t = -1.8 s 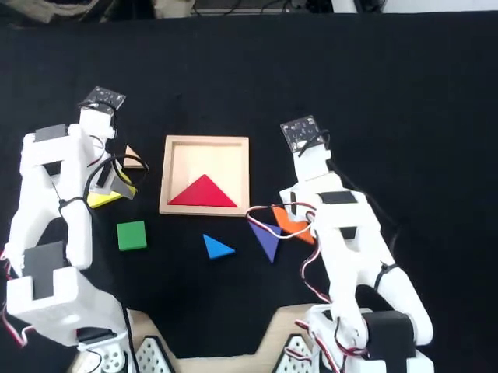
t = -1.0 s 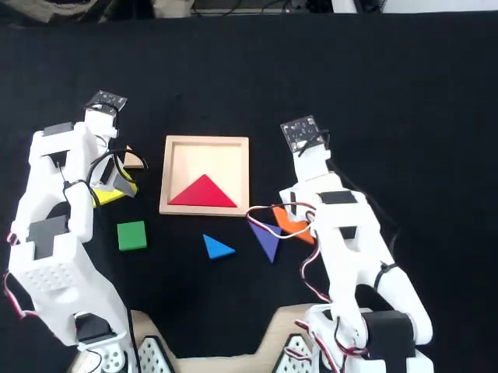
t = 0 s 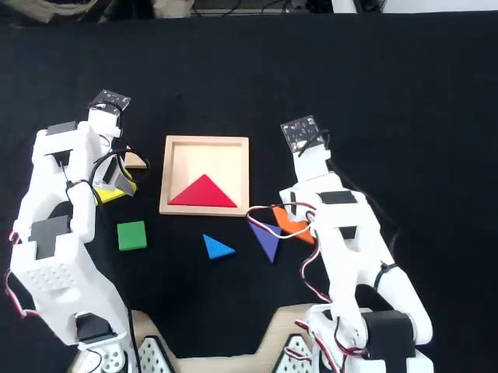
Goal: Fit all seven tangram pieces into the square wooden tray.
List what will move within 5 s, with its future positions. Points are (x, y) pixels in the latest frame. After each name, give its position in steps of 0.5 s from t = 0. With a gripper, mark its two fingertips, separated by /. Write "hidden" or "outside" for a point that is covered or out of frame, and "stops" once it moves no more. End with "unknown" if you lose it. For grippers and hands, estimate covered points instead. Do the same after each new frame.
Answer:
yellow triangle: (108, 187) (143, 178) (179, 169) (207, 162) stops
left gripper: (108, 190)/(133, 191) (136, 179)/(159, 179) (163, 169)/(184, 167) (182, 161)/(201, 157) (164, 162)/(184, 159) (136, 164)/(160, 160) (98, 172)/(121, 169) (90, 190)/(110, 186) (86, 201)/(103, 197) stops
right gripper: (300, 217)/(314, 212) (300, 217)/(314, 212) (300, 217)/(314, 212) (300, 217)/(314, 212) (300, 217)/(314, 212) (300, 218)/(314, 214) (296, 216)/(309, 210) (272, 202)/(283, 194) (245, 184)/(252, 174) (223, 167)/(226, 157) (219, 164)/(222, 154)

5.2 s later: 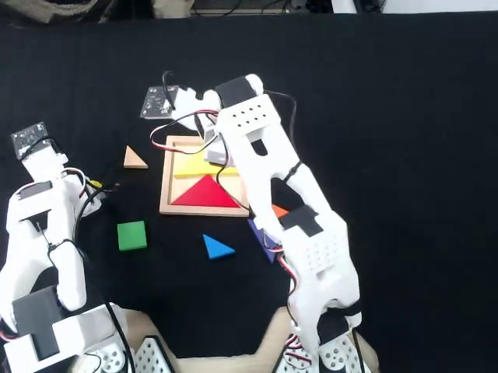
yellow triangle: (207, 162) (207, 162) (207, 162) (207, 163) (206, 163) (204, 164) (203, 164) (202, 164) (203, 162) (209, 158) (220, 158)
right gripper: (219, 164)/(222, 155) (220, 166)/(222, 156) (223, 162)/(225, 152) (224, 163)/(226, 153) (218, 168)/(221, 158) (209, 170)/(211, 161) (202, 173)/(205, 164) (199, 176)/(201, 167) (198, 176)/(200, 167) (199, 169)/(201, 160) (203, 159)/(206, 150)

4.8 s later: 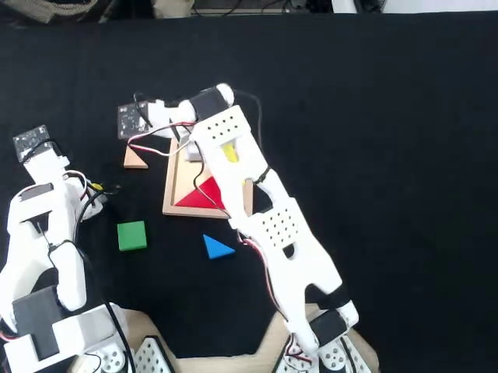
yellow triangle: (219, 156) (222, 163) (225, 169) (230, 174) (227, 172) (225, 169) (223, 166) (220, 162) (216, 159) (214, 161) (209, 162)
right gripper: (201, 160)/(203, 151) (209, 158)/(212, 150) (216, 156)/(222, 148) (230, 179)/(237, 173) (230, 180)/(237, 174) (229, 182)/(235, 176) (228, 185)/(234, 178) (225, 179)/(232, 173) (222, 172)/(229, 166) (212, 174)/(220, 169) (210, 175)/(218, 170)

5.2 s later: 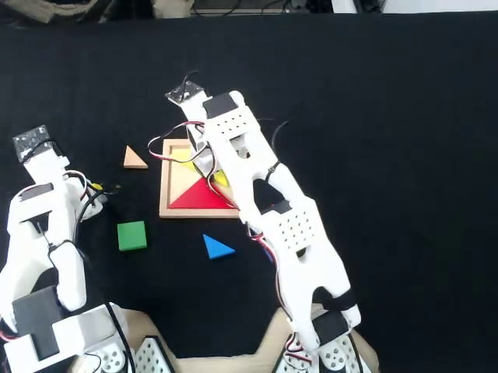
yellow triangle: (206, 162) (197, 157) (183, 152) (180, 152) (178, 154) (170, 160) (162, 166) (156, 172) (155, 174) (159, 176) (170, 179)
square wooden tray: (204, 179) (199, 172) (192, 166) (191, 166) (190, 166) (185, 168) (181, 170) (178, 171) (178, 172) (182, 174) (192, 181)
red triangle: (202, 197) (199, 190) (196, 183) (195, 183) (194, 184) (189, 186) (185, 188) (181, 189) (181, 190) (185, 192) (193, 199)
right gripper: (211, 174)/(219, 169) (203, 172)/(210, 167) (181, 176)/(189, 171) (182, 177)/(190, 171) (207, 169)/(214, 164) (197, 172)/(205, 166) (188, 174)/(195, 168) (179, 176)/(186, 170) (182, 175)/(189, 169) (193, 177)/(200, 170) (218, 189)/(225, 183)

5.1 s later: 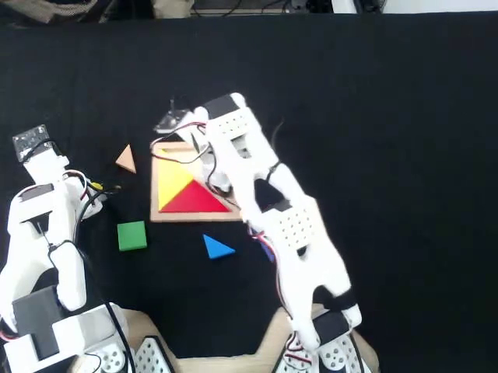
yellow triangle: (172, 180) (188, 184) stops
square wooden tray: (195, 182) (212, 186) stops
red triangle: (195, 200) (211, 205) stops
left gripper: (87, 202)/(104, 198) (87, 202)/(104, 198) (87, 202)/(104, 198) (87, 202)/(104, 198) (87, 202)/(104, 198) (86, 195)/(106, 190) (103, 203)/(128, 199) (117, 217)/(143, 215) (119, 226)/(146, 224) stops
right gripper: (223, 191)/(230, 185) (240, 181)/(247, 175) (233, 168)/(240, 162) (224, 161)/(231, 153) (231, 133)/(240, 125) (286, 152)/(298, 146) (298, 215)/(312, 210) (281, 249)/(295, 242) (272, 257)/(285, 249) (267, 256)/(280, 246) (300, 245)/(305, 226)

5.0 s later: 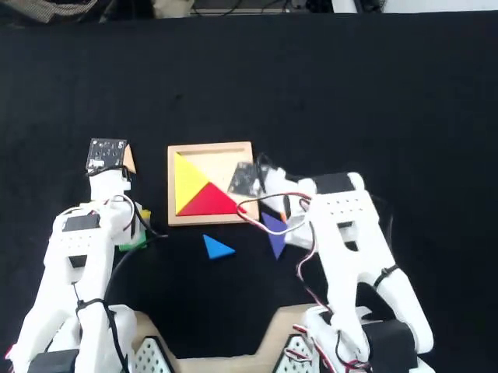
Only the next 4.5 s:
orange parallelogram: (295, 225) hidden hidden hidden (295, 219) (293, 208) (281, 184) (237, 170) (230, 172) (229, 173)
right gripper: (300, 245)/(305, 226) (300, 247)/(304, 221) (299, 246)/(304, 218) (298, 240)/(303, 215) (297, 231)/(302, 211) (296, 219)/(300, 201) (282, 195)/(291, 180) (233, 181)/(250, 173) (225, 182)/(242, 174) (222, 182)/(240, 174)

